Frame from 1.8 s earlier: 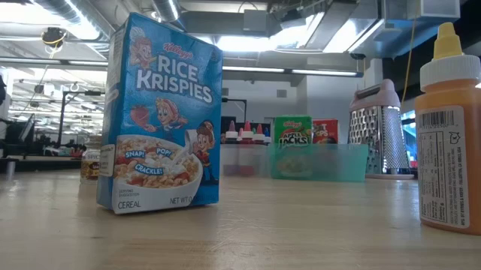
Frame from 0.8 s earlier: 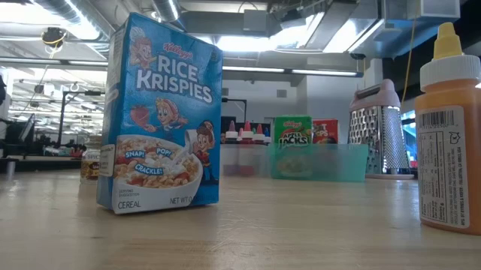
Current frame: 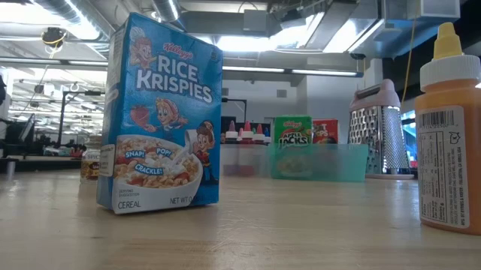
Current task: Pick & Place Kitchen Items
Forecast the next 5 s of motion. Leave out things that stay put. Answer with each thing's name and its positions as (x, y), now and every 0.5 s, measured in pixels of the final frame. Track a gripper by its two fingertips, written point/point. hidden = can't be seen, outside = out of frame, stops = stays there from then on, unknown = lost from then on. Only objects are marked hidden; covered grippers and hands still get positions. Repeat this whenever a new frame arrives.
orange Mini Wheats cereal box: hidden hidden hidden (466, 32) (382, 78) (345, 100) (339, 105) (340, 110) (334, 127) (328, 133) (326, 134)
robot's right gripper: outside outside outside outside (375, 63)/(375, 67) (346, 96)/(345, 98) (338, 90)/(337, 91) (339, 94)/(338, 96) (332, 112)/(330, 113) (329, 116)/(328, 116) (327, 117)/(327, 117)

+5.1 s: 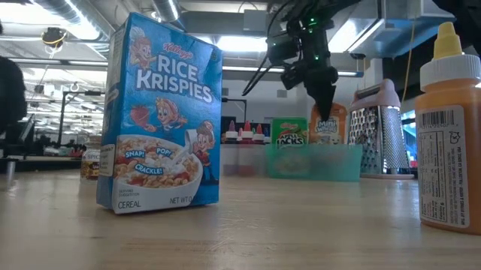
orange Mini Wheats cereal box: (326, 134) (317, 137) (313, 141) (314, 145) (314, 147) (317, 149) stops
robot's right gripper: (326, 117)/(326, 117) (316, 119)/(316, 119) (314, 127)/(313, 126) (312, 128)/(312, 128) (312, 128)/(312, 128) (320, 127)/(319, 127) (319, 127)/(319, 127) (320, 127)/(320, 127) (320, 127)/(320, 126) (312, 111)/(313, 111) (299, 93)/(302, 95)

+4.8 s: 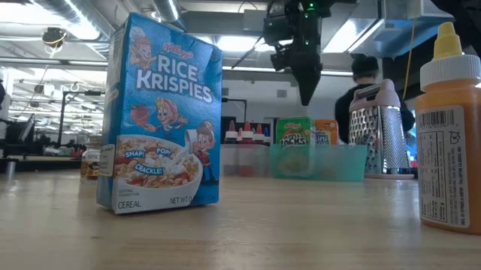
small spice jar: (92, 157) (92, 157) (92, 157) (92, 157) (92, 157) (92, 157) (92, 157) (92, 157) (92, 157) (92, 157) (82, 149)
robot's left gripper: outside outside outside outside (131, 2)/outside (108, 51)/(89, 33) (122, 86)/(94, 70) (116, 130)/(88, 126) (116, 158)/(87, 158) (119, 161)/(92, 161) (109, 162)/(90, 161)
robot's right gripper: (305, 103)/(307, 103) (290, 71)/(293, 74) (278, 24)/(281, 32) outside/(267, 1) outside outside outside stops

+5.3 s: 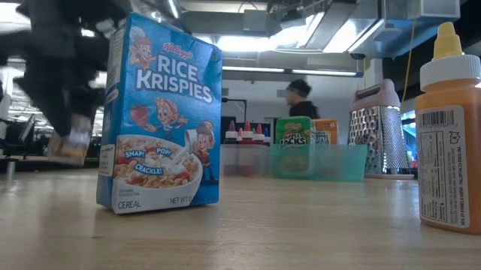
small spice jar: (71, 140) (115, 79) hidden hidden hidden hidden hidden hidden hidden hidden hidden
robot's left gripper: (86, 146)/(68, 141) (124, 84)/(124, 79) (130, 101)/(141, 98) (127, 120)/(140, 117) (122, 137)/(137, 134) (125, 138)/(142, 134) (149, 100)/(161, 93) (160, 29)/(158, 8) (149, 2)/outside outside outside

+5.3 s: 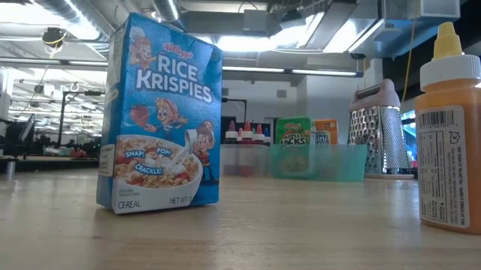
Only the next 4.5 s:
robot's left gripper: outside outside outside outside (34, 26)/outside (26, 63)/outside (26, 68)/outside (29, 84)/outside (19, 88)/outside (5, 59)/outside

